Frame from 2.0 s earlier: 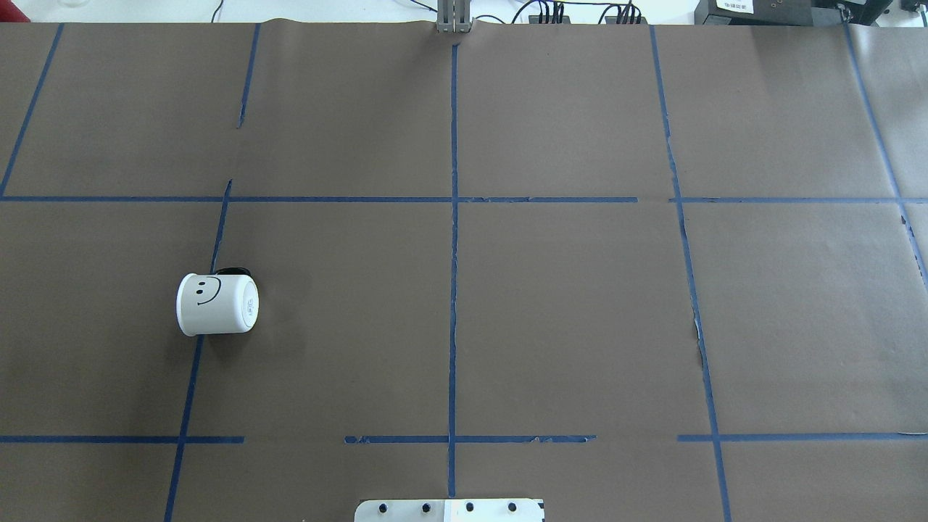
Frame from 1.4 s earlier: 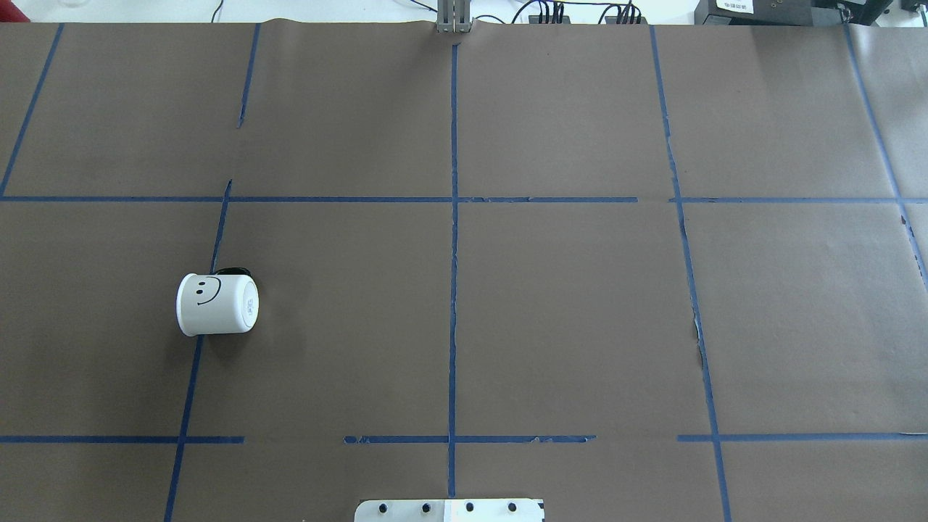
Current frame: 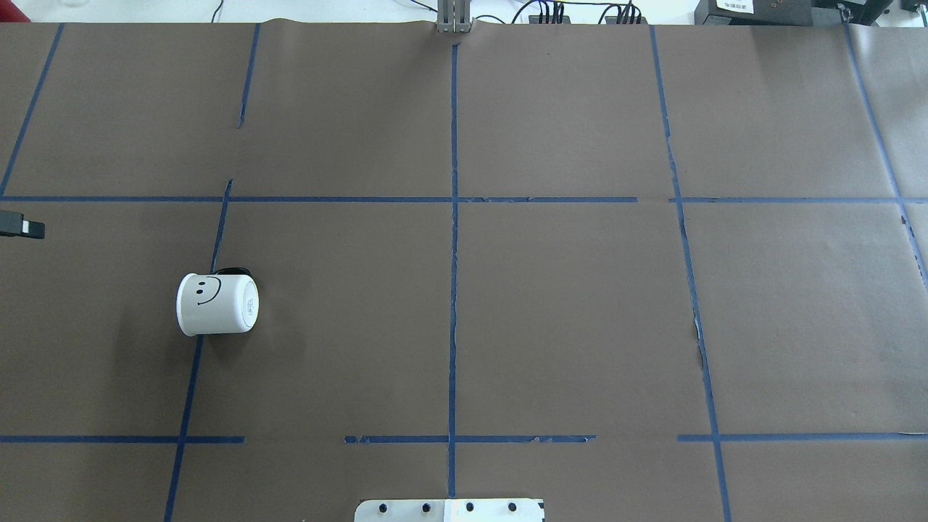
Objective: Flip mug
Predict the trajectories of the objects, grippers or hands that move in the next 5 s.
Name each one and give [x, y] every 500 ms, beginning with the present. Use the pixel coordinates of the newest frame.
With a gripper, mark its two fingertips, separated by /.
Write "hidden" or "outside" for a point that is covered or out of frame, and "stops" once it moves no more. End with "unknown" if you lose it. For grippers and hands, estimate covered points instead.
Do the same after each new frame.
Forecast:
white smiley mug with black handle: [218, 303] [218, 303] [218, 303] [218, 303] [218, 304] [227, 305] [273, 294] [322, 264] [383, 240] [451, 212] [445, 238]
black two-finger gripper: [44, 231]/[0, 246] [115, 265]/[73, 283] [169, 264]/[140, 289] [197, 265]/[180, 290] [211, 273]/[201, 296] [236, 291]/[228, 301] [277, 283]/[270, 291] [332, 250]/[322, 258] [408, 223]/[395, 230] [476, 200]/[467, 206] [471, 234]/[462, 237]

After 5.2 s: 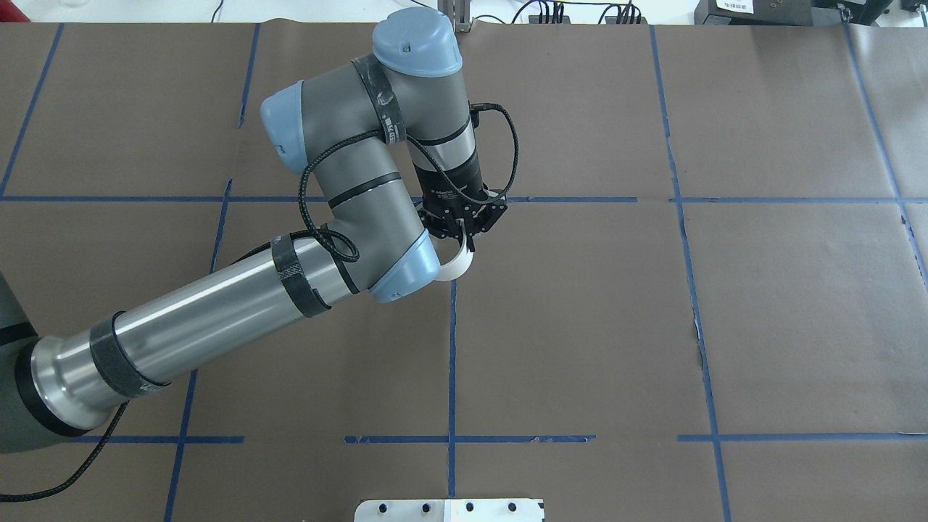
white smiley mug with black handle: [442, 248] [444, 268] [445, 287] stops
black two-finger gripper: [470, 246]/[460, 248] [473, 270]/[463, 269] [477, 292]/[464, 289] [487, 286]/[444, 282] [445, 243]/[374, 250] [223, 198]/[156, 188] outside outside outside outside outside

